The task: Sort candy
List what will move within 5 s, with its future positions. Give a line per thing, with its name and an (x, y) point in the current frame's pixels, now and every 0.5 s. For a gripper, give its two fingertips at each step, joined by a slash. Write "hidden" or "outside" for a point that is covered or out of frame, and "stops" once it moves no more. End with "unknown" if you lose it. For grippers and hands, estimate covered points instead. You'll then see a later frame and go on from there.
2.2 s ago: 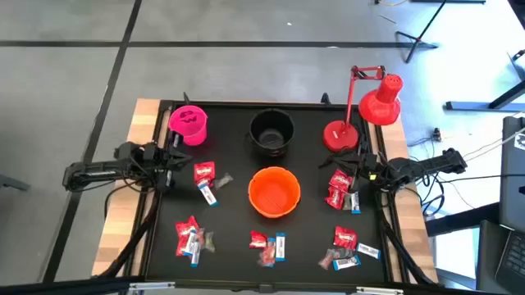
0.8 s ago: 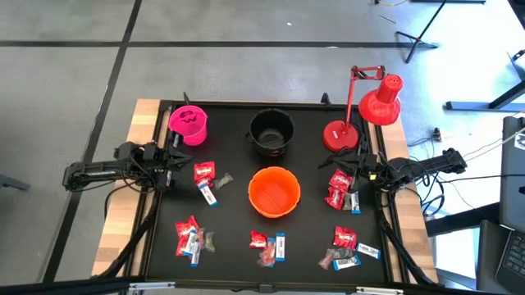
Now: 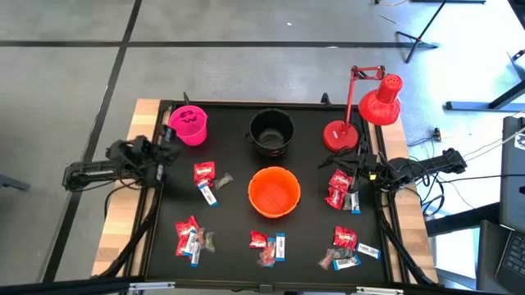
left gripper: (181, 149)/(181, 152) (201, 134)/(201, 136) (209, 147)/(207, 154) (216, 163)/(212, 174) (222, 174)/(216, 188) (223, 175)/(218, 189) (224, 177)/(220, 189) (223, 180)/(221, 185) (215, 162)/(213, 166) (206, 142)/(204, 145) (198, 124)/(197, 128)

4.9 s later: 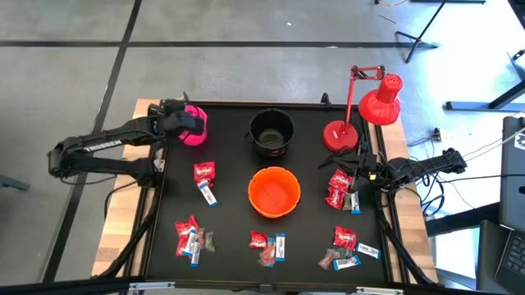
left gripper: (198, 125)/(197, 128) (197, 124)/(195, 130) (197, 123)/(194, 132) (207, 133)/(203, 143) (219, 147)/(217, 155) (228, 161)/(227, 168) (225, 176)/(223, 184) (222, 180)/(221, 188) stops
right gripper: (332, 158)/(331, 161) (332, 158)/(331, 161) (332, 158)/(331, 161) (332, 158)/(331, 161) (332, 158)/(331, 161) (332, 158)/(331, 161) (333, 158)/(332, 160) (336, 157)/(336, 159) (339, 154)/(338, 158) (335, 162)/(335, 169) (329, 173)/(330, 183)

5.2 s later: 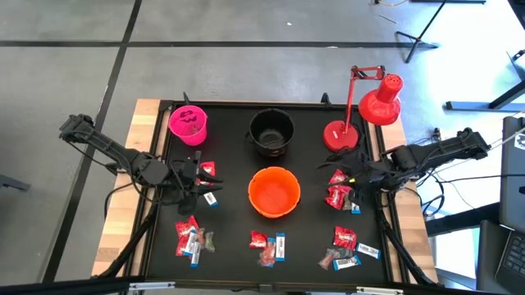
red candy packet: (336, 197) (336, 197) (336, 197) (333, 198) (329, 199) (326, 199) (322, 201) (312, 197) (298, 191) (284, 186) (275, 193)
right gripper: (326, 178)/(328, 189) (329, 183)/(331, 195) (332, 188)/(335, 201) (332, 192)/(334, 202) (330, 195)/(331, 201) (328, 197)/(329, 201) (325, 197)/(326, 201) (313, 191)/(313, 194) (299, 186)/(299, 189) (285, 180)/(285, 184) (293, 181)/(291, 191)

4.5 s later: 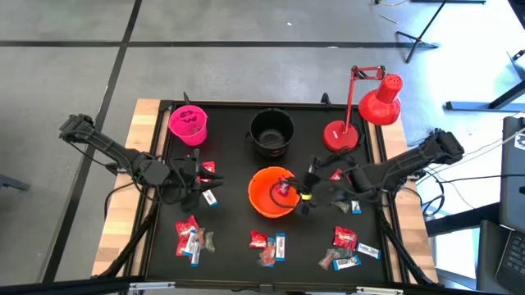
red candy packet: (284, 186) (275, 193) (269, 197) stops
red candy packet: (345, 238) (345, 238) (345, 238) (345, 238) (345, 238) (344, 238) (342, 238) (341, 236) (335, 227) (326, 217) (311, 202)
right gripper: (285, 180)/(285, 184) (293, 181)/(291, 191) (312, 195)/(311, 208) (336, 220)/(337, 233) (339, 230)/(343, 242) (340, 233)/(344, 243) (340, 236)/(342, 241) (339, 235)/(341, 238) (332, 223)/(333, 226) (322, 213)/(322, 216) (308, 197)/(308, 200)

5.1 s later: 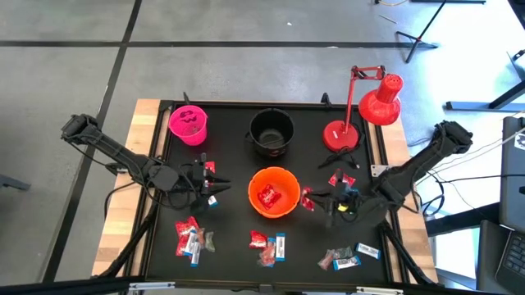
red candy packet: (308, 198) (305, 197) (302, 196) (294, 193) (287, 192) (282, 192) (279, 195) stops
left gripper: (231, 181)/(231, 188) (231, 181)/(231, 188) (231, 181)/(231, 188) (231, 181)/(231, 188) (232, 182)/(232, 189) (234, 183)/(234, 190) (235, 182)/(235, 189) (242, 190)/(241, 197) (245, 194)/(244, 202) stops
right gripper: (305, 193)/(305, 197) (302, 192)/(302, 196) (299, 191)/(299, 195) (290, 188)/(290, 191) (283, 187)/(283, 189) (283, 186)/(282, 192) (296, 185)/(296, 194) (320, 191)/(321, 201) (333, 196)/(335, 206) (336, 198)/(338, 206) (337, 201)/(339, 206)

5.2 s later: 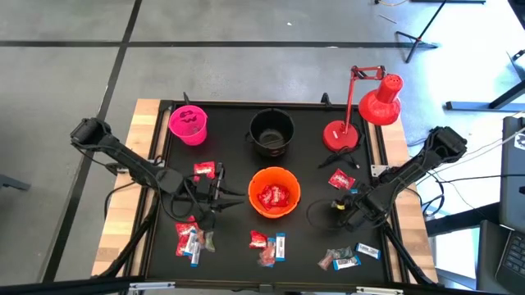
clear-wrapped candy: (338, 204) (326, 201) (309, 193) (292, 183) (289, 183) (289, 183) (289, 182) (286, 180) (266, 170) (221, 142) hidden
left gripper: (245, 194)/(244, 202) (245, 194)/(244, 202) (251, 188)/(250, 197) (266, 180)/(264, 196) (279, 175)/(278, 192) (288, 176)/(286, 191) (286, 180)/(285, 186) (283, 180)/(283, 182) (263, 170)/(263, 173) (212, 140)/(214, 142) (192, 123)/(193, 125)
right gripper: (337, 202)/(339, 206) (328, 200)/(329, 203) (313, 192)/(313, 195) (296, 183)/(295, 186) (294, 182)/(293, 185) (293, 182)/(293, 185) (293, 182)/(293, 185) (294, 179)/(293, 187) (296, 176)/(295, 189) (297, 176)/(295, 189) (293, 177)/(292, 190)

